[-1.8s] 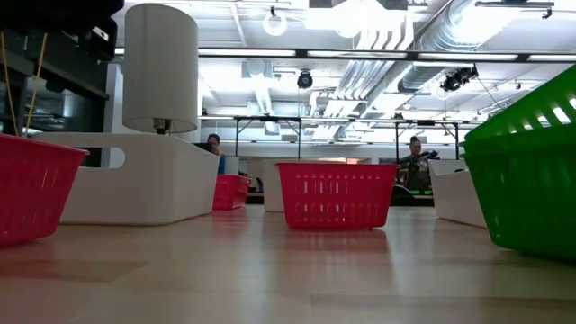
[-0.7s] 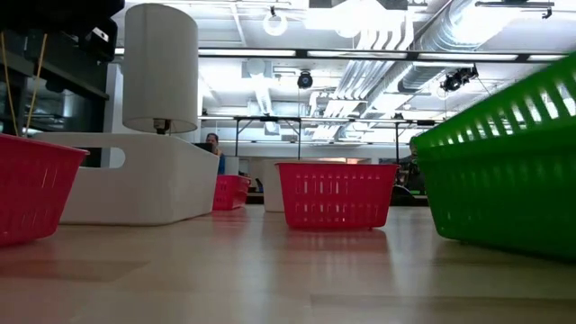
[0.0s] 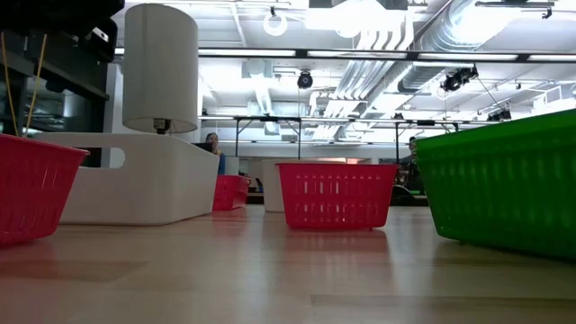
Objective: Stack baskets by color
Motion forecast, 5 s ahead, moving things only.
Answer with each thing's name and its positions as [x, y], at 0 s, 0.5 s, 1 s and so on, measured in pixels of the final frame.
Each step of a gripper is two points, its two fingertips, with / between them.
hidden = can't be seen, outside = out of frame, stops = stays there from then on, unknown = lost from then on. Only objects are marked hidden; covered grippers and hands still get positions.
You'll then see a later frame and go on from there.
red slotted basket: [18, 189] [18, 189] [18, 189] [18, 189] [18, 189] [18, 189] [18, 189] [14, 185] [7, 178] [19, 146] [106, 14]
robot's left gripper: outside outside outside outside outside outside outside [77, 32]/outside [82, 143]/outside [10, 85]/[3, 86] outside
robot's right gripper: outside [405, 105]/[405, 105] [386, 60]/[386, 60] [366, 16]/[366, 16] [361, 14]/[361, 14] [362, 17]/[362, 17] [362, 19]/[362, 19] [362, 22]/[362, 22] [363, 26]/[363, 26] stops

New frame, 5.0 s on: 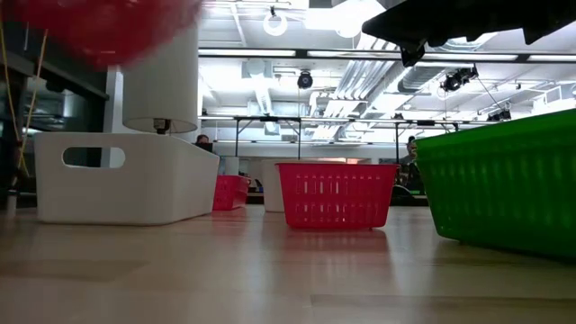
red slotted basket: [106, 14] [301, 95] [293, 77] [285, 58] [279, 70] [283, 125] [286, 144] [288, 157] stops
red slotted basket: [337, 194] [337, 194] [322, 194] [308, 194] [299, 194] [295, 194] [288, 195] stops
robot's left gripper: outside [318, 44]/[318, 44] [325, 95]/[325, 95] [302, 53]/[302, 53] [307, 26]/[307, 26] [312, 90]/[312, 90] [317, 84]/[309, 87] [305, 31]/[284, 39] outside outside outside
robot's right gripper: [363, 28]/[363, 28] [361, 19]/[361, 19] [361, 17]/[361, 17] [361, 17]/[361, 17] [361, 17]/[361, 17] [361, 18]/[361, 18] [361, 18]/[361, 18] [361, 20]/[361, 20] [363, 19]/[363, 19] [356, 56]/[355, 56] [334, 121]/[334, 121]

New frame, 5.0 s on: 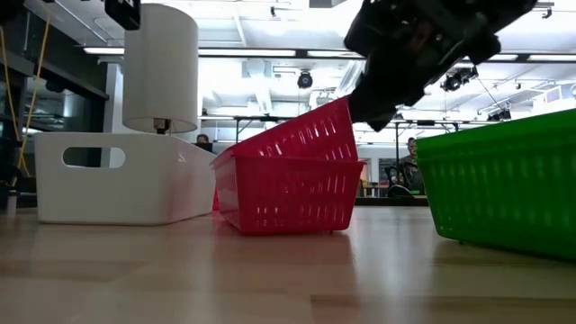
red slotted basket: [288, 157] [281, 153] [273, 164] [266, 179] [265, 182] [265, 182] [267, 180] [270, 181] stops
red slotted basket: [287, 195] [281, 195] [274, 195] [266, 194] [265, 194] [265, 194] [266, 193] [269, 193] stops
robot's right gripper: [334, 121]/[334, 121] [328, 137]/[328, 137] [310, 69]/[310, 69] [297, 113]/[297, 113] [282, 104]/[282, 104] [269, 155]/[269, 155] [284, 161]/[284, 161] [308, 175]/[308, 175] [309, 163]/[309, 163] [332, 103]/[332, 103] [386, 5]/[386, 5]

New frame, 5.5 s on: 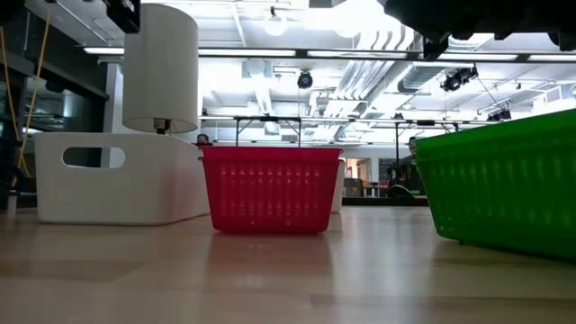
red slotted basket: hidden hidden hidden hidden hidden [222, 140] [232, 18] [229, 9] [230, 48] [251, 62] [270, 77]
robot's left gripper: outside [203, 85]/[215, 82] [190, 148]/[207, 147] [182, 172]/[200, 174] [193, 169]/[194, 169] [205, 116]/[205, 116] [218, 16]/[218, 16] outside [203, 50]/[203, 50] [225, 35]/[225, 35] [233, 62]/[233, 62]
robot's right gripper: [385, 8]/[385, 8] [384, 14]/[384, 14] [384, 16]/[384, 16] stops

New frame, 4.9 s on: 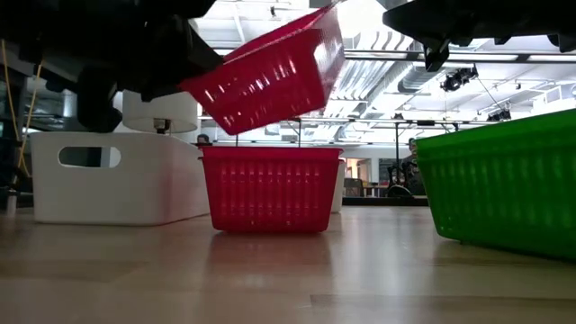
red slotted basket: [268, 74] [276, 90] [268, 58] [246, 2] [257, 8] [248, 36] [252, 79] [229, 32] [265, 75] [272, 84] [276, 110]
robot's left gripper: [233, 60]/[233, 60] [240, 75]/[240, 75] [231, 49]/[231, 49] outside outside outside [280, 37]/[280, 37] outside [312, 48]/[312, 48] [320, 76]/[320, 76] [308, 91]/[308, 91]
robot's right gripper: [382, 19]/[382, 19] [382, 19]/[382, 19] [382, 19]/[382, 19] [382, 19]/[382, 19] [383, 21]/[383, 21] [389, 13]/[389, 13] [391, 22]/[391, 22] [392, 30]/[392, 30] [392, 33]/[392, 33] stops

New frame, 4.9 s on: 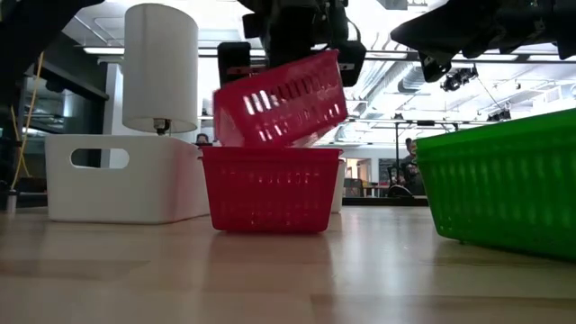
red slotted basket: [271, 184] [264, 184] [276, 184] [287, 184] [293, 184] [293, 184] [293, 184] [293, 184] [293, 184] [293, 184] [273, 184]
red slotted basket: [271, 194] [264, 194] [276, 194] [287, 195] [293, 195] [293, 195] [293, 195] [293, 195] [293, 195] [293, 195] [273, 195]
red slotted basket: [280, 103] [262, 137] [278, 137] [293, 142] [301, 149] [301, 149] [301, 149] [301, 149] [301, 149] [301, 149] [280, 147]
robot's left gripper: [313, 92]/[313, 92] [297, 108]/[297, 108] [320, 112]/[308, 112] [334, 91]/[313, 93] [297, 57]/[276, 48] outside [244, 12]/[244, 12] [210, 5]/[210, 5] outside stops
robot's right gripper: [392, 35]/[392, 35] [390, 38]/[390, 38] [390, 39]/[390, 39] [391, 39]/[391, 39] [390, 37]/[390, 37] [389, 28]/[389, 28] [378, 41]/[378, 41] [362, 83]/[362, 83] [372, 93]/[372, 93] [356, 119]/[356, 119] [332, 127]/[332, 127]

